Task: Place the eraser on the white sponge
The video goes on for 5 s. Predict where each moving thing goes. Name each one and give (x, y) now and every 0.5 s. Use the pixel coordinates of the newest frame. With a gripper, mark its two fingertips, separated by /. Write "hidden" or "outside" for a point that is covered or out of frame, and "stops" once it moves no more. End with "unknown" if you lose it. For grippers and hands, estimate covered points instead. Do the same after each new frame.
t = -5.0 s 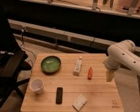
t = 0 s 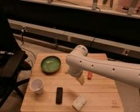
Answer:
robot's right gripper: (81, 84)/(67, 75) (78, 85)/(63, 77) (75, 85)/(60, 79) (74, 86)/(59, 80) (72, 86)/(57, 82) (71, 87)/(55, 84) (70, 88)/(54, 85) (69, 89)/(54, 86) (68, 89)/(53, 87) (67, 90)/(52, 88) (67, 90)/(52, 88)

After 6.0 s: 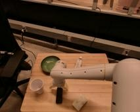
black rectangular eraser: (59, 95) (60, 95) (62, 94) (63, 93) (64, 93) (65, 92) (66, 91) (67, 90) (68, 90) stops
robot's right gripper: (66, 91)/(51, 89) (67, 92)/(52, 90) (66, 97)/(55, 94) (61, 95)/(59, 95) (62, 92)/(60, 92) (65, 90)/(64, 89) (67, 90)/(63, 89) (73, 90)/(62, 87) (75, 90)/(64, 86) (72, 89)/(66, 87) (77, 90)/(67, 85)

